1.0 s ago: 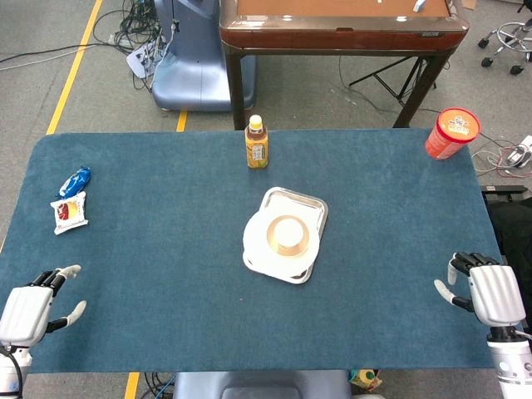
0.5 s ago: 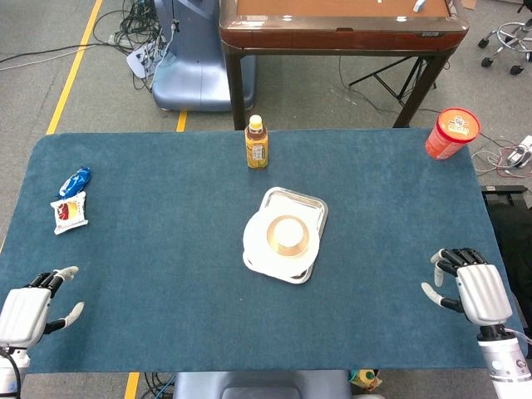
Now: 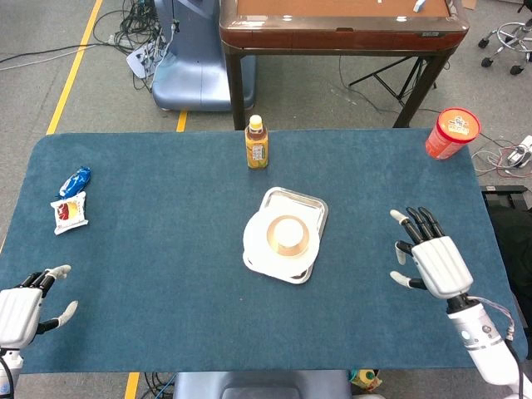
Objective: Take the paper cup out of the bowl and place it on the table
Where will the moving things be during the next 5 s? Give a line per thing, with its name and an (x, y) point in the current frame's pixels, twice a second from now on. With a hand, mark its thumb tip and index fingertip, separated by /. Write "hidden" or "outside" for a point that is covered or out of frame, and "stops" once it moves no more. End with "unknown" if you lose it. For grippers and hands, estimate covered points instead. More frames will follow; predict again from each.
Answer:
right robot hand: (391, 273)/(402, 263) (360, 251)/(359, 232) (343, 243)/(338, 222) (322, 243)/(315, 224) (306, 243)/(298, 227) (300, 246)/(293, 233) (298, 247)/(291, 235) (297, 247)/(291, 235) (295, 244)/(291, 235) (293, 241)/(291, 234) (288, 243)/(283, 234)

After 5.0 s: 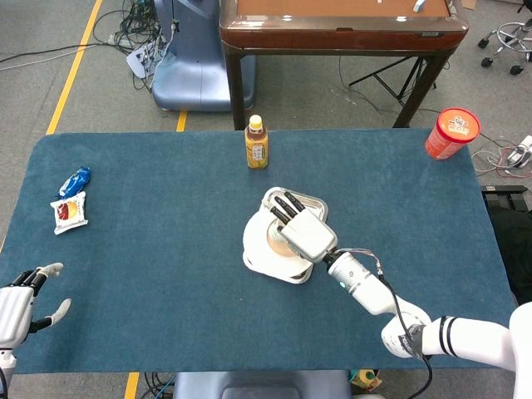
white paper cup: (281, 230) (276, 252) (277, 281) (284, 297) (289, 302) stops
right robot hand: (288, 243)/(283, 234) (283, 267)/(274, 257) (286, 294)/(275, 285) (291, 306)/(280, 299) (292, 308)/(281, 304) (293, 309)/(283, 305) (294, 315)/(277, 307) (305, 317)/(280, 300) (323, 301)/(301, 277) (368, 278)/(358, 249) (420, 274)/(420, 245)

